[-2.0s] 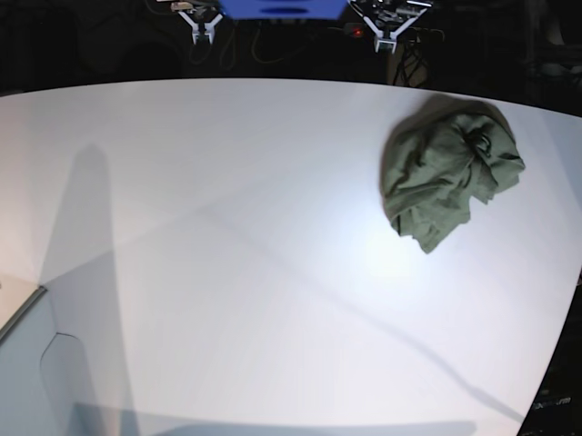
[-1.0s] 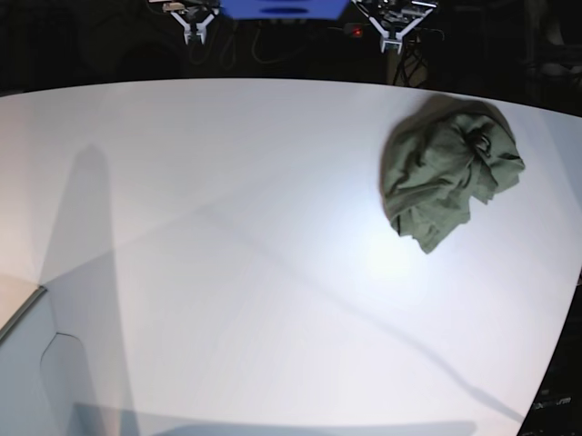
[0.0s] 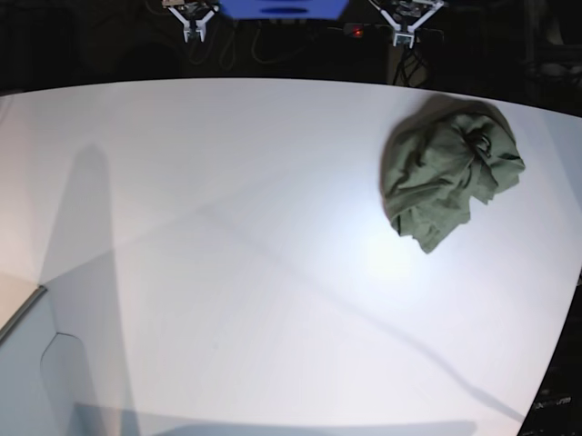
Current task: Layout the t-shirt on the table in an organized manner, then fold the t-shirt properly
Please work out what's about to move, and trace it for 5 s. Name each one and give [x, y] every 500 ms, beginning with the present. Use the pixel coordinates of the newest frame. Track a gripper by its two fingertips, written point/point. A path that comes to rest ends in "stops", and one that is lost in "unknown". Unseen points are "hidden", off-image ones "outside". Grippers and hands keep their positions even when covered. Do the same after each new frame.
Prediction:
green t-shirt: [447, 173] [447, 173] [447, 173] [447, 173] [440, 182] [403, 227] [366, 272] [322, 287] [296, 255] [275, 229] [275, 229]
robot's left gripper: [398, 2]/[398, 2] [432, 36]/[432, 36] [477, 67]/[477, 67] [531, 144]/[506, 152] [492, 193]/[457, 209] [483, 174]/[452, 188] [467, 263]/[462, 265] [313, 286]/[302, 287] [329, 277]/[295, 279] [385, 280]/[358, 292] [382, 266]/[356, 278]
robot's right gripper: outside [186, 20]/[185, 20] [156, 76]/[154, 76] [153, 103]/[151, 103] [154, 105]/[152, 105] [154, 112]/[153, 112] [153, 119]/[152, 119] [153, 123]/[151, 123] stops

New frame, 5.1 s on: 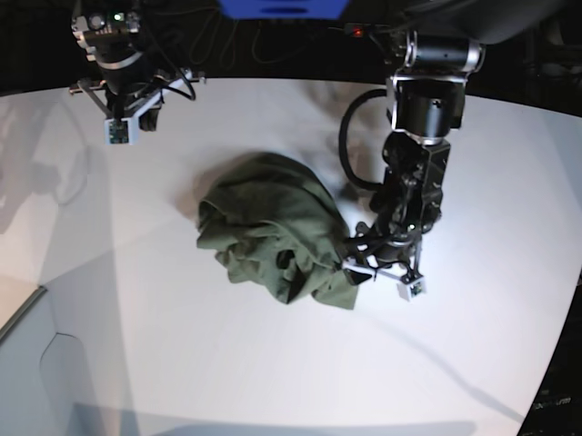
green t-shirt: [275, 229] [275, 229] [301, 264] [351, 287] [384, 271] [394, 257] [406, 239] [416, 227] [416, 228] [418, 234] [410, 265]
robot's left gripper: [380, 266]/[355, 278] [361, 272]/[351, 277] [385, 347]/[384, 347] outside [520, 242]/[519, 244] [508, 175]/[508, 176] [557, 155]/[557, 156] [562, 162]/[561, 163] [562, 162]/[561, 163] [564, 177]/[564, 178] outside
robot's right gripper: [153, 125]/[151, 125] [153, 129]/[152, 129] [150, 137]/[148, 137] [130, 152]/[128, 152] [126, 173]/[125, 173] [212, 239]/[187, 242] [279, 247]/[252, 258] [351, 230]/[321, 254] [348, 240]/[321, 264] [331, 238]/[322, 246] [309, 295]/[307, 297]

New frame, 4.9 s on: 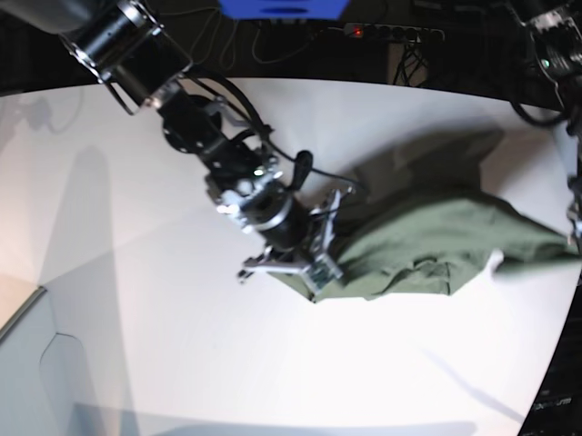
green t-shirt: [422, 245] [362, 343] [368, 386] [332, 349] [295, 313] [265, 283] [261, 283] [260, 283] [260, 283] [260, 283] [278, 276]
robot's left gripper: outside [576, 415]/[575, 416] outside outside outside [288, 407]/[256, 403] [414, 268]/[387, 273] [402, 243]/[376, 250] [392, 255]/[368, 262] [374, 253]/[373, 254] [504, 222]/[503, 223]
robot's right gripper: [327, 268]/[325, 270] [214, 381]/[210, 381] outside [178, 422]/[175, 422] [111, 286]/[109, 285] [109, 262]/[106, 261] [114, 255]/[112, 255] [118, 251]/[116, 250] [119, 251]/[116, 250] [120, 252]/[118, 252] [117, 258]/[114, 257]

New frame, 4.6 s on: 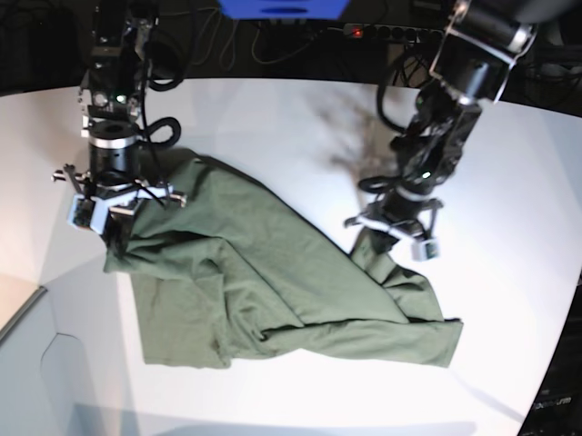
green t-shirt: [260, 282] [282, 274] [304, 266] [322, 260] [322, 259] [322, 259] [322, 259] [323, 260] [319, 256] [312, 250] [301, 271]
robot's left gripper: [383, 250]/[382, 250] [525, 216]/[525, 216] [551, 190]/[550, 190] [551, 190]/[551, 191] [546, 190]/[545, 191] [547, 202]/[546, 203] [547, 202]/[546, 202] [544, 200]/[544, 201] [543, 200]/[542, 201] [561, 201]/[561, 201] [545, 188]/[544, 189]
robot's right gripper: [120, 253]/[118, 252] [118, 258]/[116, 258] [130, 245]/[128, 245] [153, 322]/[150, 322] [167, 348]/[139, 344] [180, 215]/[147, 210] [197, 193]/[161, 187] [205, 196]/[203, 196] [168, 210]/[166, 210] [127, 193]/[125, 193] [177, 170]/[175, 170]

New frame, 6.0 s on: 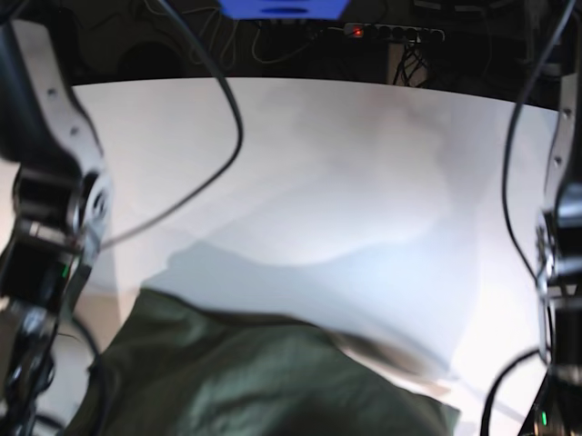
green t-shirt: [250, 386] [200, 416] [245, 355] [290, 294] [319, 251] [324, 245] [325, 253] [328, 261] [331, 270] stops
robot's left gripper: outside outside [503, 297]/[502, 297] [519, 199]/[519, 200] [553, 169]/[552, 169] [558, 153]/[558, 154] [561, 190]/[561, 191] [553, 234]/[553, 235] [553, 259]/[553, 260] [548, 262]/[548, 263] [540, 259]/[525, 278]
robot's right gripper: outside outside [120, 287]/[118, 288] [134, 167]/[132, 168] [143, 128]/[141, 128] [138, 112]/[136, 112] [147, 180]/[145, 181] [185, 245]/[184, 246] [180, 286]/[179, 286] [195, 294]/[194, 294] [200, 283]/[178, 290]

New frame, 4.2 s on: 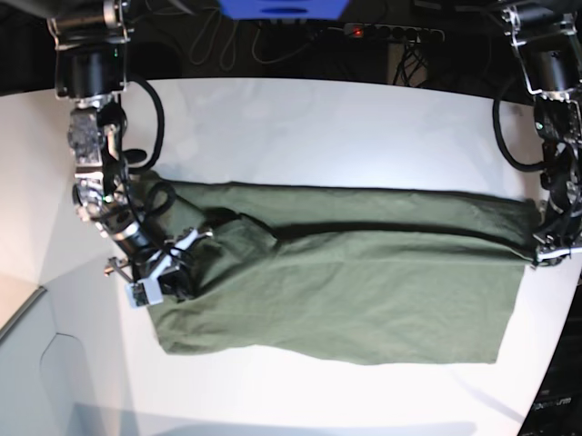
green t-shirt: [332, 271] [332, 271] [330, 271] [329, 271] [329, 271] [329, 271] [327, 269] [314, 243] [311, 253] [311, 241] [311, 213]
robot's left gripper: [553, 260]/[552, 261] [544, 274]/[544, 275] [550, 270]/[533, 291] [544, 187]/[527, 207] [543, 203]/[528, 224] [534, 210]/[533, 211] [534, 206]/[534, 207] [532, 186]/[531, 187] [537, 198]/[536, 199] [555, 217]/[554, 218] [531, 160]/[530, 161]
robot's right gripper: [191, 293]/[189, 293] [197, 292]/[195, 292] [184, 273]/[157, 280] [183, 225]/[157, 231] [163, 217]/[136, 221] [162, 204]/[137, 206] [153, 191]/[130, 192] [120, 168]/[117, 168] [99, 199]/[95, 200] [88, 194]/[84, 194] [115, 152]/[111, 152]

